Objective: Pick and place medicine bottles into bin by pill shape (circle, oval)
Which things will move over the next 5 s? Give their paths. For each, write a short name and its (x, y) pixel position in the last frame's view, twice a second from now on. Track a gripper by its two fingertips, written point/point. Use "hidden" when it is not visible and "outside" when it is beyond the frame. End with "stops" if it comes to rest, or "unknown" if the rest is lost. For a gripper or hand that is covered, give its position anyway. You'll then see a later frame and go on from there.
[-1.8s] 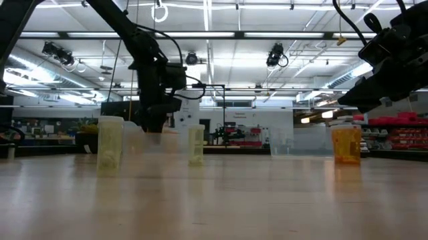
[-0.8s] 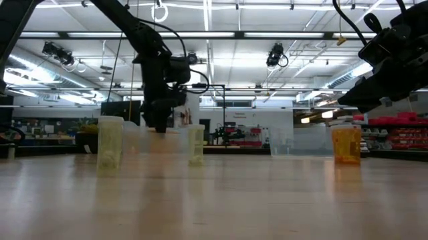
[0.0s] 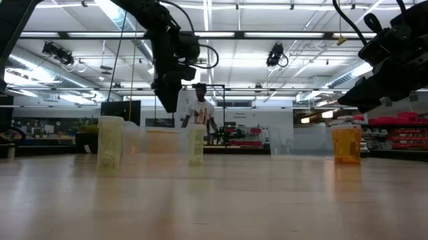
slim pale yellow pill bottle: (196, 145) (196, 145) (196, 145) (196, 145) (198, 144) (205, 142) (251, 118) (274, 96) (290, 91) (284, 107) (273, 112)
robot's left gripper: (170, 112)/(174, 112) (184, 99)/(185, 93) (183, 107)/(183, 103) (184, 132)/(184, 133) (195, 144)/(195, 146) (198, 144)/(198, 145) (254, 116)/(257, 115) (272, 97)/(277, 96) (290, 89)/(295, 88) (281, 114)/(286, 114) (280, 107)/(283, 107)

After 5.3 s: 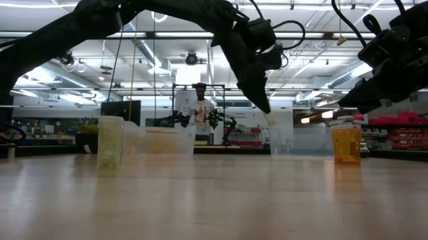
slim pale yellow pill bottle: (267, 112) (265, 124) (264, 135) (264, 142) stops
robot's left gripper: (269, 113)/(270, 112) (264, 127)/(265, 125) (263, 144)/(264, 143) (262, 144)/(262, 144) (265, 143)/(265, 143) (259, 121)/(259, 120) (251, 122)/(251, 121) (247, 119)/(246, 117) (233, 134)/(231, 134) (226, 147)/(224, 146) (206, 130)/(204, 129)
robot's right gripper: (346, 100)/(339, 106) (346, 100)/(339, 106) (346, 101)/(339, 106) (347, 101)/(339, 106) (344, 96)/(337, 101) (339, 93)/(334, 100) (329, 73)/(326, 80) (314, 67)/(312, 73) (306, 68)/(305, 74) (311, 64)/(310, 70) (289, 62)/(289, 67)

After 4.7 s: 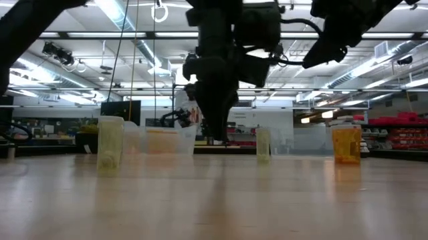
slim pale yellow pill bottle: (263, 144) (263, 144) (263, 144) (263, 144) (263, 144) (263, 144) (263, 143) (262, 143) (263, 136) (270, 111) (282, 109)
robot's left gripper: (219, 141)/(216, 141) (201, 118)/(199, 117) (191, 96)/(189, 94) (182, 88)/(181, 85) (187, 84)/(186, 81) (177, 93)/(176, 90) (177, 93)/(176, 90) (179, 91)/(179, 88) stops
robot's right gripper: (304, 64)/(304, 69) (280, 70)/(281, 74) (259, 72)/(261, 75) (255, 87)/(255, 89) (251, 105)/(249, 106) (253, 109)/(249, 110) (261, 126)/(258, 127) (262, 134)/(259, 134) (262, 130)/(261, 130) (268, 98)/(269, 99) (281, 105)/(284, 104)

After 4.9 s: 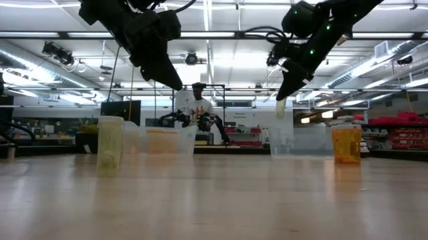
slim pale yellow pill bottle: (281, 107) (284, 120) (288, 134) (291, 145) stops
robot's left gripper: (181, 89)/(181, 86) (181, 89)/(181, 86) (181, 89)/(181, 86) (181, 89)/(182, 86) (178, 91)/(177, 88) (140, 100)/(135, 96) (105, 111)/(95, 106) (97, 131)/(84, 127) (99, 148)/(89, 147) (100, 155)/(94, 155) (107, 151)/(100, 152)
robot's right gripper: (278, 100)/(281, 100) (285, 122)/(289, 122) (287, 137)/(290, 136) (287, 137)/(292, 135) (289, 124)/(294, 124) (281, 105)/(286, 106) (277, 100)/(280, 101) stops

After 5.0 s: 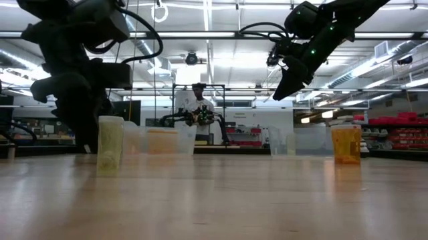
slim orange pill bottle: hidden hidden (183, 103) (221, 120) (228, 141) (227, 144) stops
robot's left gripper: (107, 151)/(100, 152) (131, 140)/(129, 140) (188, 105)/(189, 104) (230, 122)/(231, 122) (231, 145)/(232, 146) (230, 146)/(231, 147) (212, 136)/(213, 137) (187, 142)/(186, 144) (178, 130)/(177, 130) (169, 128)/(168, 127) (163, 132)/(163, 131)
robot's right gripper: (275, 99)/(278, 100) (274, 98)/(278, 99) (273, 96)/(276, 98) (283, 100)/(284, 102) (285, 93)/(287, 95) (285, 93)/(287, 95) (280, 86)/(281, 90) (268, 80)/(266, 85) (246, 101)/(245, 104) (223, 105)/(223, 107) (219, 119)/(217, 121)

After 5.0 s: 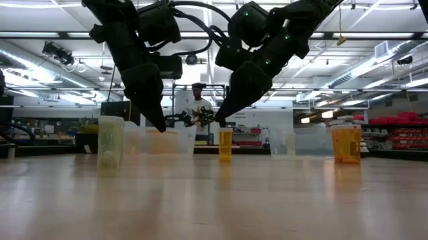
slim orange pill bottle: (225, 145) (225, 145) (225, 145) (227, 141) (234, 132) (250, 106) (269, 112) (287, 123) (294, 139) (295, 141) (298, 144)
robot's left gripper: (163, 132)/(164, 131) (164, 132)/(165, 131) (137, 140)/(136, 140) (120, 142)/(118, 143) (117, 142)/(115, 143) (117, 142)/(115, 143) (115, 142)/(114, 143) (115, 142)/(113, 143) (106, 143)/(103, 144) (105, 144)/(103, 144) (109, 143)/(107, 143)
robot's right gripper: (219, 119)/(217, 121) (220, 120)/(218, 121) (223, 130)/(220, 131) (225, 134)/(223, 134) (233, 123)/(232, 123) (248, 98)/(248, 98) (270, 99)/(272, 98) (285, 117)/(288, 116) (292, 131)/(295, 130) (293, 132)/(296, 131) (296, 134)/(300, 133)

